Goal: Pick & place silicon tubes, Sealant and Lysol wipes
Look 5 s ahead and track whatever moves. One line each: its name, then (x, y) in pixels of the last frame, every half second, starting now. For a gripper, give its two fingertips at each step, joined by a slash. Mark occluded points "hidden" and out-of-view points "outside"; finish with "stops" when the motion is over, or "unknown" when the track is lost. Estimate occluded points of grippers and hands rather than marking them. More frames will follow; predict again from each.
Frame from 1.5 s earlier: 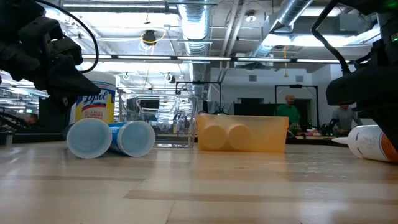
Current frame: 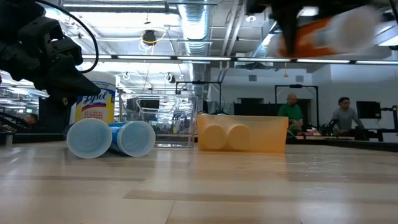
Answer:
white and orange sealant tube: (323, 35) (271, 69) (261, 90) (253, 109) (255, 117) (257, 119) (260, 122) (261, 127) (260, 136) stops
robot's right gripper: (292, 57)/(312, 57) (244, 77)/(258, 77) (237, 98)/(250, 99) (239, 113)/(253, 114) (240, 124)/(254, 125) (238, 126)/(254, 128) (238, 126)/(255, 128) (238, 126)/(254, 128) (236, 126)/(256, 128) (232, 111)/(251, 113) (253, 105)/(271, 102)

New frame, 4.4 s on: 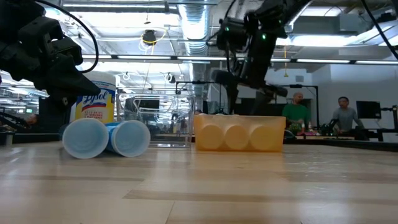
robot's left gripper: (100, 90)/(100, 90) (100, 90)/(100, 90) (99, 90)/(99, 90) (93, 88)/(93, 88) (107, 65)/(107, 65) (84, 66)/(84, 66) (34, 73)/(34, 73) outside outside outside outside
robot's right gripper: (230, 115)/(250, 119) (252, 107)/(271, 104) (248, 86)/(266, 84) (264, 47)/(282, 49) (297, 35)/(312, 44) (302, 47)/(315, 60) (306, 38)/(318, 53) (308, 36)/(319, 52) (310, 40)/(320, 55) (314, 35)/(323, 52) (314, 34)/(322, 51)

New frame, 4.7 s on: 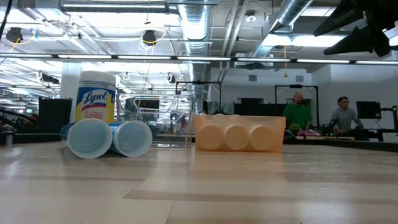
robot's left gripper: outside outside outside outside outside outside outside outside/(29, 129) (1, 95)/(28, 97) (45, 75)/(29, 70) (51, 86)/(17, 84)
robot's right gripper: (314, 35)/(323, 52) (314, 34)/(322, 51) (313, 33)/(322, 51) (313, 32)/(322, 50) (313, 32)/(322, 50) (314, 29)/(323, 47) (316, 26)/(323, 45) stops

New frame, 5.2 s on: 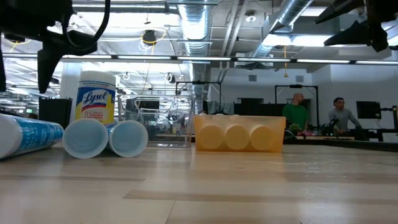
blue and white silicone tube: (25, 135) (25, 135) (25, 135) (25, 135) (24, 135) (12, 135) (4, 136) (6, 133) (31, 65) (71, 27) (118, 52)
robot's left gripper: (43, 93)/(5, 91) (29, 94)/outside (38, 96)/outside (44, 106)/outside (49, 128)/outside (39, 141)/outside (20, 157)/outside (16, 146)/outside (37, 92)/outside (107, 35)/(95, 21) (163, 51)/(177, 41)
robot's right gripper: (315, 23)/(322, 43) (314, 21)/(321, 42) (314, 20)/(321, 41) (313, 18)/(321, 40) stops

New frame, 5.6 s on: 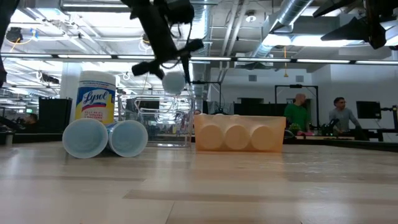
blue and white silicone tube: (174, 82) (173, 98) (174, 116) (176, 123) (178, 125) (178, 126) (177, 133) stops
blue and white silicone tube: (85, 138) (85, 138) (85, 138) (85, 138) (85, 138) (85, 138) (85, 138) (85, 138) (85, 138) (85, 138) (58, 137)
robot's left gripper: (177, 91)/(191, 85) (171, 103)/(184, 98) (173, 121)/(187, 117) (177, 126)/(191, 122) (179, 131)/(195, 126) (179, 131)/(195, 126) (178, 131)/(199, 124) (155, 75)/(177, 65) (89, 70)/(125, 69) (61, 117)/(105, 114) (41, 140)/(89, 137)

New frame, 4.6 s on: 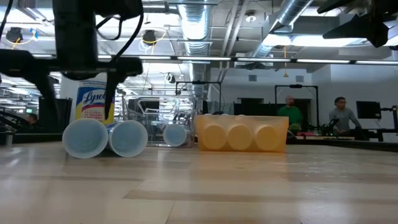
blue and white silicone tube: (85, 138) (51, 137) (30, 136) (29, 136) (27, 134) (53, 100) (90, 65) (143, 61) (163, 66) (169, 90) (158, 103)
robot's left gripper: (59, 124)/(104, 120) (34, 143)/(84, 141) (15, 147)/(66, 147) (7, 158)/(57, 157) (18, 151)/(52, 152) (34, 111)/(63, 114) (101, 81)/(123, 78) (150, 73)/(166, 68) (168, 71)/(180, 65) (170, 99)/(182, 94) (156, 112)/(169, 111)
robot's right gripper: (318, 13)/(322, 36) (317, 13)/(322, 36) (317, 13)/(322, 36) (317, 13)/(322, 36) (317, 14)/(322, 36) (321, 29)/(325, 46) (322, 33)/(324, 44) (326, 23)/(325, 34) (335, 34)/(329, 47) (352, 29)/(335, 48) (344, 42)/(329, 58)

